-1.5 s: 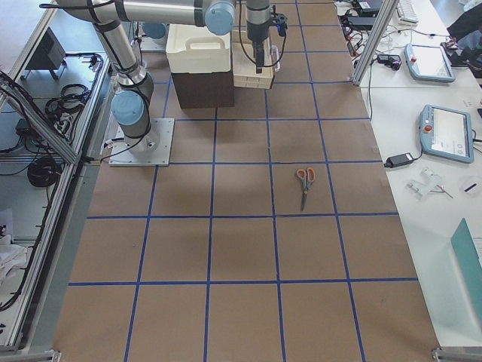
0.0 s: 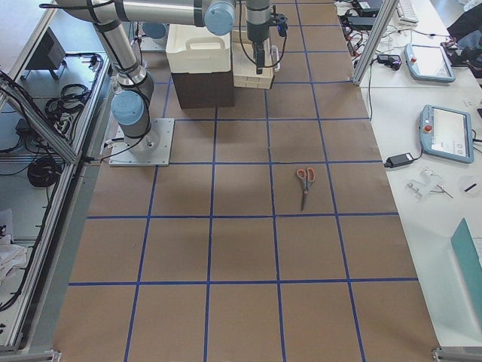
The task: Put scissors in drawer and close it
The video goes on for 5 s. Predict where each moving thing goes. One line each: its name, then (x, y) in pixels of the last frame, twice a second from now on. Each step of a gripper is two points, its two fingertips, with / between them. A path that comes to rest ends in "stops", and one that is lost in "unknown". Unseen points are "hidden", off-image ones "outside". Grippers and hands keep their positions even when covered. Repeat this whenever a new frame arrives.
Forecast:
orange-handled scissors: (305, 185) (305, 185) (305, 185) (305, 185) (305, 185) (305, 185) (305, 185) (305, 185) (305, 185) (309, 182) (308, 166)
left gripper: (259, 73)/(259, 64) (265, 85)/(259, 74) (271, 96)/(260, 83) (278, 112)/(262, 98) (290, 140)/(271, 129) (301, 169)/(279, 161) (310, 185)/(287, 179) (314, 187)/(294, 183) (319, 190)/(300, 187) (317, 187)/(305, 185) (311, 170)/(305, 169)

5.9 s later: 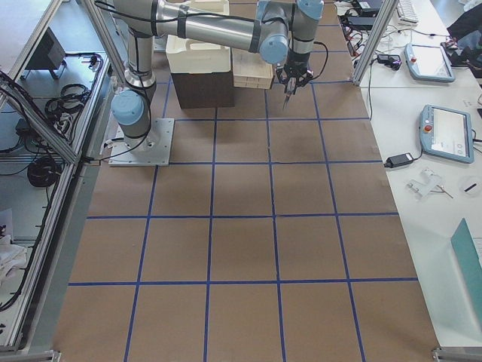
orange-handled scissors: (290, 86) (272, 62) (258, 52) (250, 50) (248, 52) (249, 56) stops
left gripper: (292, 90)/(287, 90) (274, 65)/(270, 63) (261, 54)/(256, 52) (254, 52)/(248, 50) (252, 55)/(247, 52) (261, 50)/(247, 45) (267, 44)/(250, 36) (266, 44)/(255, 33) (264, 54)/(258, 43) (262, 63)/(260, 53) (259, 68)/(259, 58)

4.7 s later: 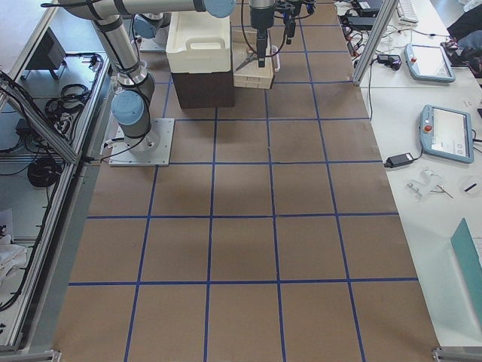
left gripper: (261, 67)/(261, 57) (257, 68)/(257, 58) (253, 61)/(253, 51) (250, 60)/(250, 51) (250, 61)/(250, 51) (250, 62)/(250, 52) (251, 62)/(251, 52) (250, 62)/(250, 52) stops
right gripper: (289, 44)/(286, 35) (291, 55)/(288, 46) (290, 63)/(288, 52) (286, 65)/(283, 55) (283, 64)/(280, 54) (281, 62)/(279, 52) (279, 60)/(277, 50) (280, 59)/(278, 49) (283, 58)/(281, 48) (281, 62)/(279, 51) (278, 63)/(276, 52)

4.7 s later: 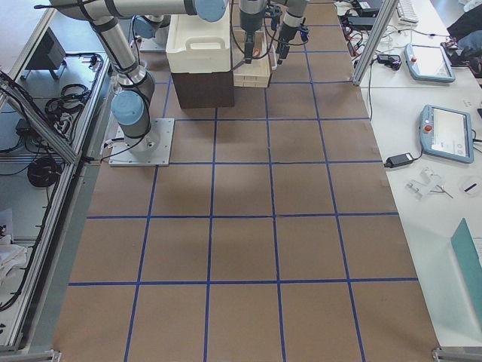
orange-handled scissors: (246, 57) (245, 57) (243, 57) (241, 57) (239, 57) (237, 57) (235, 57) (233, 57) (231, 57) stops
wooden drawer with white handle: (250, 59) (249, 59) (247, 59) (245, 59) (242, 59) (241, 59) (239, 59) (237, 59) (235, 58) stops
right gripper: (279, 63)/(277, 53) (277, 62)/(275, 52) (275, 61)/(273, 50) (273, 59)/(270, 49) (269, 57)/(267, 48) (264, 57)/(263, 49) (260, 56)/(259, 48) (257, 53)/(256, 46) stops

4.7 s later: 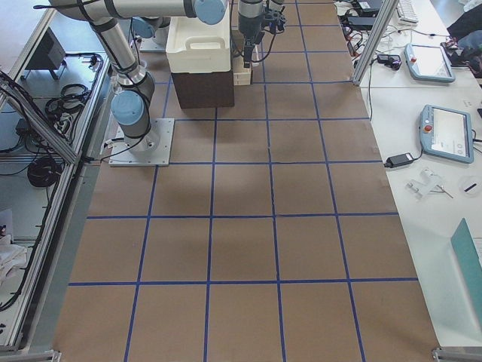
wooden drawer with white handle: (233, 58) (233, 58) (233, 58) (232, 58) (228, 58) (224, 58) (221, 58) (217, 58) stops
right gripper: (253, 51)/(252, 44) (257, 54)/(255, 46) (261, 57)/(259, 48) (263, 59)/(261, 49) (258, 57)/(256, 48) (253, 55)/(252, 46) (251, 53)/(249, 45) (248, 51)/(247, 43) (247, 49)/(245, 41) outside outside

